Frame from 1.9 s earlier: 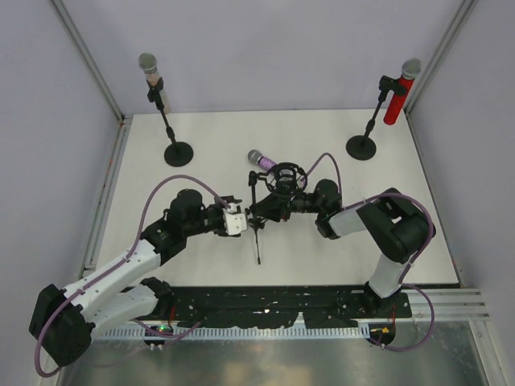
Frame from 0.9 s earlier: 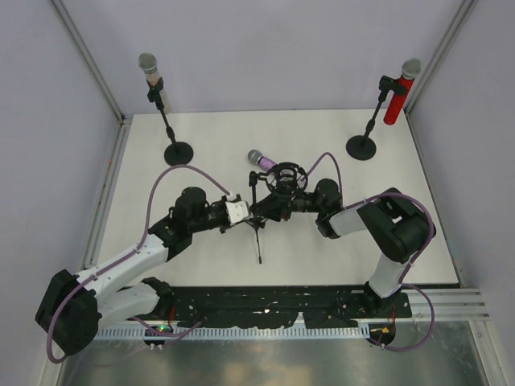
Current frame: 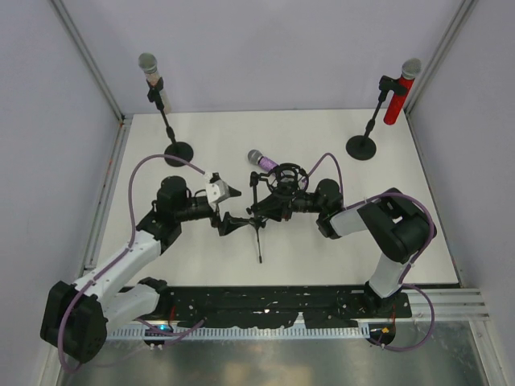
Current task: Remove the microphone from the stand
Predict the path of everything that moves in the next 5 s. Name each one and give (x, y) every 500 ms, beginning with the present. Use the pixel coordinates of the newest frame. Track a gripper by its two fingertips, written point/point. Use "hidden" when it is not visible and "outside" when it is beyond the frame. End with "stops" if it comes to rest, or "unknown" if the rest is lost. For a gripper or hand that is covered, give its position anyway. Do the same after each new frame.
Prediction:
robot's left gripper: (241, 195)/(249, 221) (246, 204)/(251, 232) (250, 209)/(252, 237) (252, 210)/(253, 237) (252, 209)/(255, 232) (244, 197)/(250, 217) (252, 203)/(255, 214) (253, 201)/(255, 210) (254, 204)/(255, 206) (253, 208)/(258, 219) (251, 203)/(256, 218)
robot's right gripper: (255, 211)/(255, 205) (255, 210)/(256, 205) (256, 211)/(256, 205) (257, 211)/(257, 205) (257, 210)/(257, 205) (257, 206)/(258, 200) (257, 206)/(258, 200) (258, 205)/(259, 200) (258, 205)/(259, 200) (259, 205)/(260, 200) (264, 210)/(268, 189)

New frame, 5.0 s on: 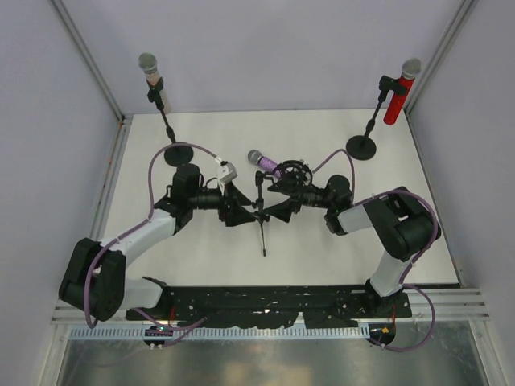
black tripod stand with shock mount: (276, 199) (278, 200) (280, 202) (281, 203) (282, 203) (282, 203) (283, 199) (281, 187) (283, 122) (278, 98) (274, 107)
robot's left gripper: (251, 203)/(255, 217) (248, 185)/(253, 205) (247, 164)/(254, 187) (251, 156)/(262, 179) (261, 168)/(270, 192) (270, 191)/(275, 214) (274, 198)/(274, 201) (272, 186)/(273, 190) (275, 112)/(278, 117) (276, 92)/(279, 95) (271, 101)/(274, 103)
robot's right gripper: (264, 209)/(268, 188) (275, 214)/(276, 192) (281, 207)/(285, 184) (284, 193)/(297, 179) (323, 174)/(347, 161) (339, 162)/(367, 148) (340, 170)/(367, 156) (343, 168)/(371, 156) (350, 169)/(378, 157) (350, 172)/(377, 161) (348, 173)/(375, 162)

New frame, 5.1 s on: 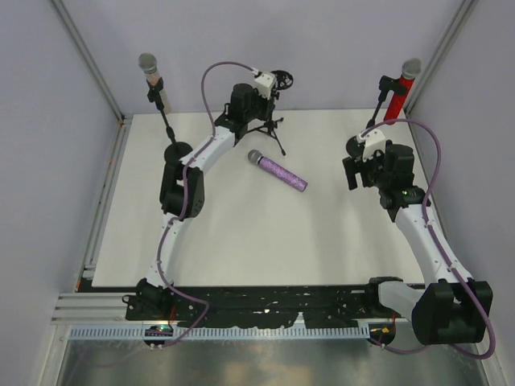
glittery champagne microphone: (155, 81) (155, 81) (155, 81) (155, 81) (155, 81) (156, 81) (158, 81) (165, 81) stops
black round-base microphone stand: (171, 129) (171, 129) (171, 129) (171, 129) (171, 129) (171, 129) (174, 129) (181, 129) stops
robot's left gripper: (270, 102)/(274, 104) (264, 100)/(279, 106) (252, 110)/(274, 120) (198, 129)/(225, 142) (159, 136)/(189, 138) (159, 127)/(185, 130) (170, 122)/(185, 128) (178, 122)/(188, 127) (186, 133)/(195, 139) (178, 130)/(194, 139) (179, 118)/(195, 128)

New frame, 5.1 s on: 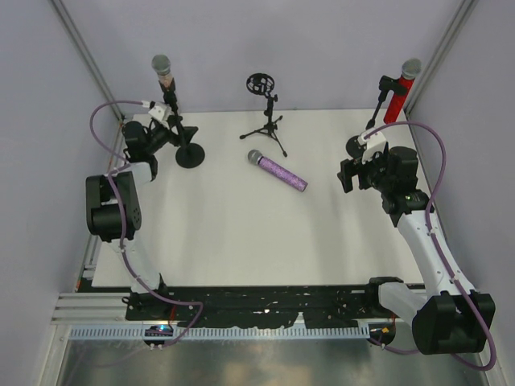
glittery champagne microphone: (167, 83) (164, 87) (161, 92) (170, 101) (190, 114) (209, 131) (220, 146) (220, 146) (220, 146) (220, 146) (223, 149)
black round-base microphone stand: (183, 131) (184, 135) (185, 140) (194, 149) (210, 163) (226, 178) (237, 191) stops
robot's left gripper: (182, 117)/(197, 127) (189, 127)/(201, 136) (185, 126)/(195, 131) (187, 130)/(191, 131) (195, 136)/(197, 137) (235, 171)/(238, 173) (235, 174)/(250, 183) (230, 183)/(249, 203) (200, 185)/(218, 207) (186, 147)/(205, 167) (207, 141)/(212, 157)
robot's right gripper: (340, 175)/(365, 162) (340, 175)/(365, 162) (339, 175)/(364, 162) (339, 175)/(364, 163) (339, 175)/(364, 163) (337, 176)/(362, 163) (336, 177)/(360, 164) (312, 182)/(331, 161) (265, 166)/(283, 137) (234, 168)/(252, 140) (229, 166)/(249, 141)

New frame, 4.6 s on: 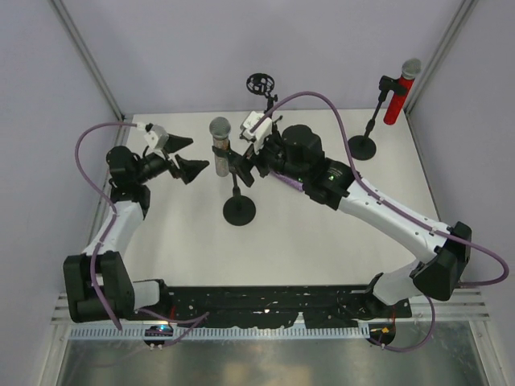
glittery champagne microphone: (220, 146) (224, 150) (228, 155) (230, 163) (228, 166) (227, 166) (227, 169) (226, 173) stops
black round-base microphone stand: (237, 191) (240, 195) (244, 199) (247, 205) (246, 207) (246, 207) stops
robot's left gripper: (192, 141)/(208, 161) (212, 148)/(216, 165) (222, 163)/(223, 184) (224, 178)/(223, 203) (219, 177)/(221, 204) (215, 158)/(223, 188) (233, 174)/(235, 202) (233, 183)/(235, 198) stops
robot's right gripper: (231, 167)/(249, 140) (230, 166)/(250, 141) (230, 168)/(250, 143) (230, 179)/(244, 150) (237, 190)/(244, 159) (253, 193)/(259, 159) (257, 199)/(260, 166) (253, 196)/(257, 163) (248, 195)/(253, 162) (243, 195)/(247, 167) (242, 193)/(244, 174)

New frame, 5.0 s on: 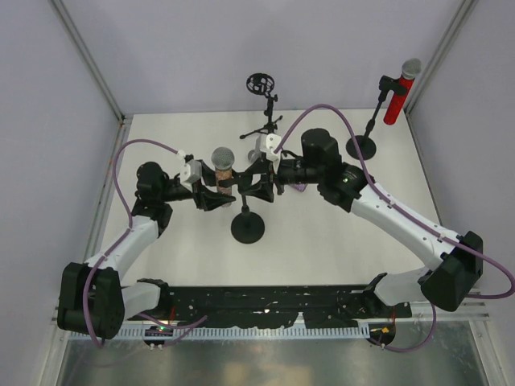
glittery champagne microphone: (224, 175) (224, 175) (224, 175) (224, 175) (224, 175) (224, 175) (224, 175) (224, 176) (224, 175) (222, 174) (208, 161)
robot's left gripper: (234, 182)/(236, 197) (234, 183)/(236, 197) (235, 183)/(236, 198) (235, 183)/(237, 198) (235, 183)/(236, 197) (235, 183)/(237, 197) (235, 184)/(237, 196) (235, 184)/(237, 196) (235, 183)/(236, 196) (226, 180)/(228, 192) (211, 169)/(215, 179)
robot's right gripper: (242, 193)/(244, 174) (242, 197)/(248, 167) (242, 196)/(246, 169) (243, 193)/(246, 172) (242, 198)/(247, 169) (241, 193)/(248, 163) (242, 196)/(246, 168) (243, 184)/(244, 178) (243, 186)/(245, 175) stops

